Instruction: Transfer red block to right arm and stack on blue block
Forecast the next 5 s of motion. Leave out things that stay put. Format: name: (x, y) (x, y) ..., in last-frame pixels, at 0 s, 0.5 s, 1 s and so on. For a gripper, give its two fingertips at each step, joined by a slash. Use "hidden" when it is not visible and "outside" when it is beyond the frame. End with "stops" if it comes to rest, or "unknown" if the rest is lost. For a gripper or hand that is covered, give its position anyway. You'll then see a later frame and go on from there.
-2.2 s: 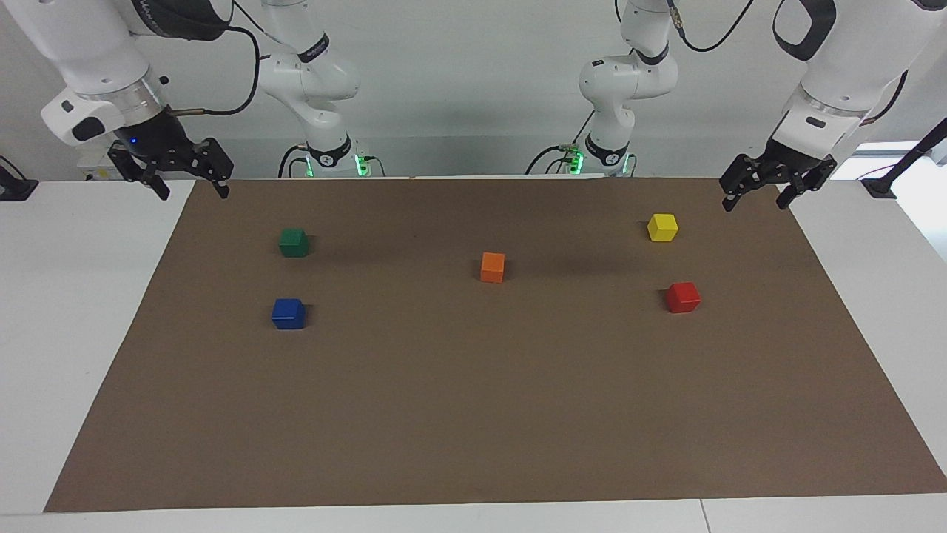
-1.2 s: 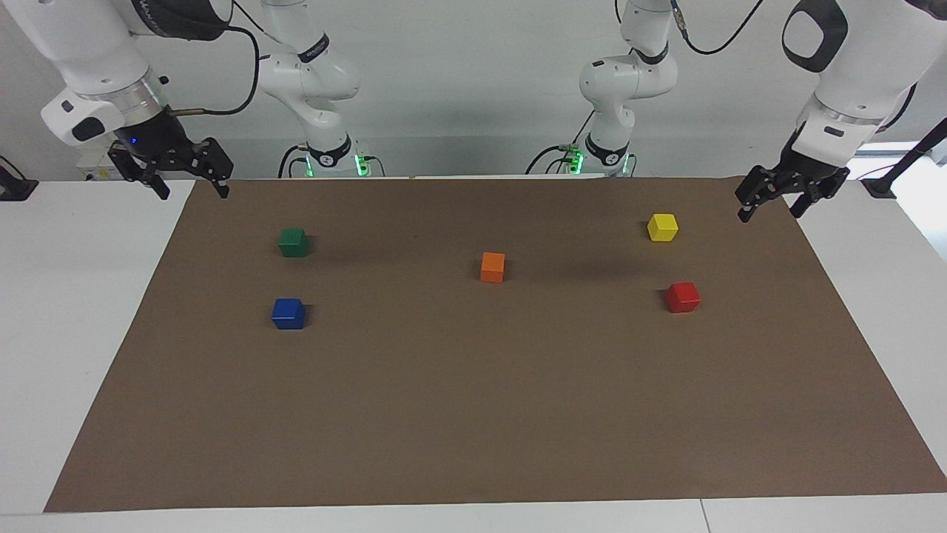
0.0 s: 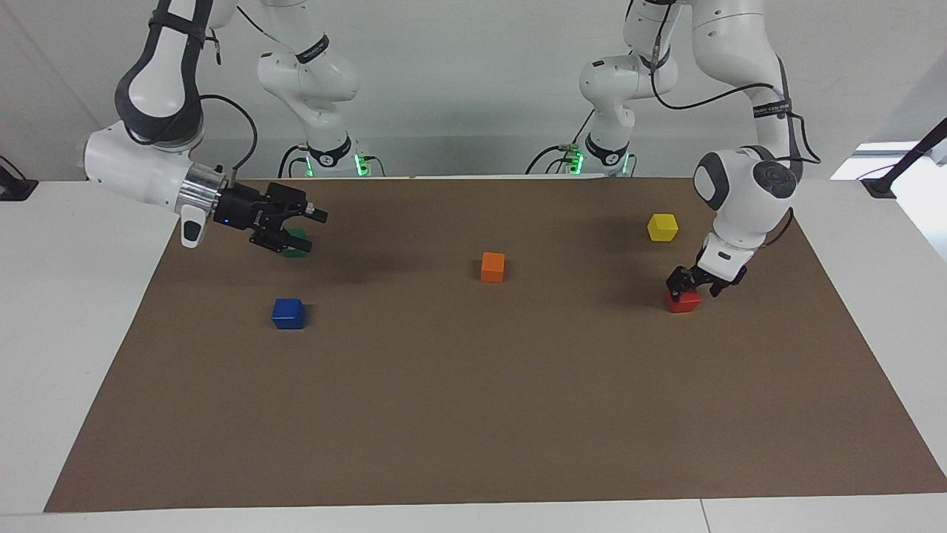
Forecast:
red block: (682, 298) (685, 298) (654, 263) (599, 194) (546, 147) (527, 139) (509, 135) stops
robot's left gripper: (677, 299)/(714, 294) (674, 302)/(699, 297) (650, 280)/(670, 271) (591, 190)/(605, 177) (538, 159)/(543, 140) (524, 147)/(520, 129) (506, 150)/(500, 134) (508, 151)/(501, 134) (510, 153)/(502, 136) (514, 155)/(503, 133) (563, 164)/(553, 137)
robot's right gripper: (311, 246)/(326, 220) (374, 213)/(367, 177) (402, 177)/(371, 148) (433, 167)/(395, 147) (468, 167)/(433, 148) (487, 167)/(452, 149) (510, 160)/(475, 140) (528, 147)/(494, 126) (528, 145)/(504, 129) stops

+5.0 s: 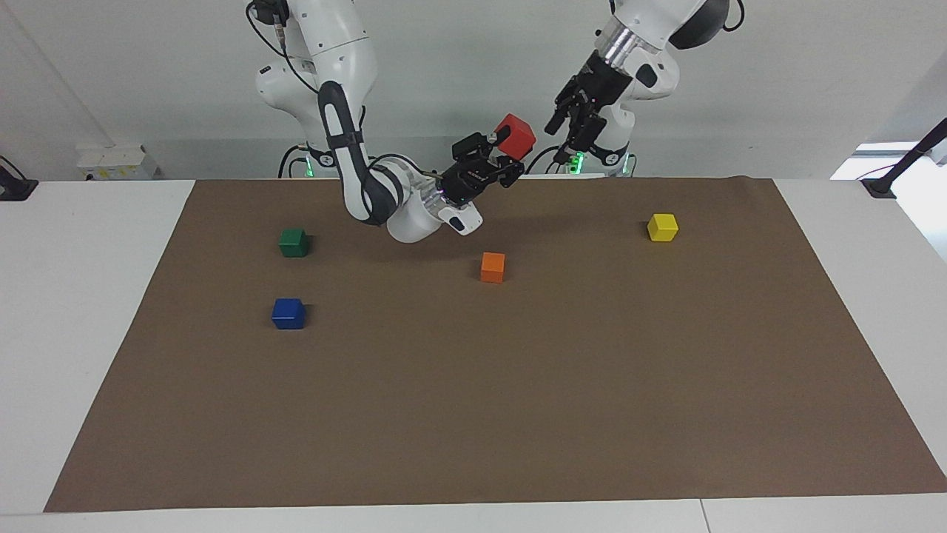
red block: (513, 138) (479, 143) (450, 165) (414, 189) (358, 217) (297, 258) (285, 288) (285, 301) stops
robot's left gripper: (569, 165)/(559, 138) (679, 203)/(683, 179) (751, 203)/(793, 185) (727, 194)/(773, 181) (735, 199)/(783, 189) (736, 198)/(785, 190) (733, 205)/(782, 198) (725, 206)/(774, 201) (719, 198)/(768, 194) stops
robot's right gripper: (530, 143)/(510, 129) (499, 154)/(482, 137) (470, 184)/(469, 166) (405, 203)/(421, 189) (323, 234)/(349, 230) (285, 269)/(312, 269) (271, 298)/(297, 299) (273, 309)/(298, 310) (267, 309)/(292, 311) (257, 306)/(294, 310) (243, 298)/(287, 302)

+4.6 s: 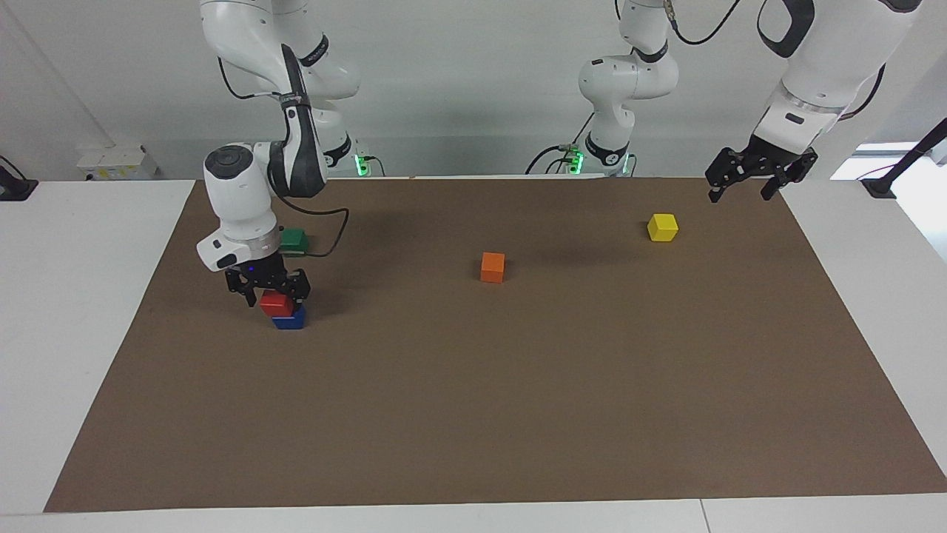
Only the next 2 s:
robot's right gripper: (255, 305)/(295, 309) (235, 292)/(281, 295) (206, 249)/(259, 246) (185, 188)/(239, 185) (175, 193)/(231, 191)

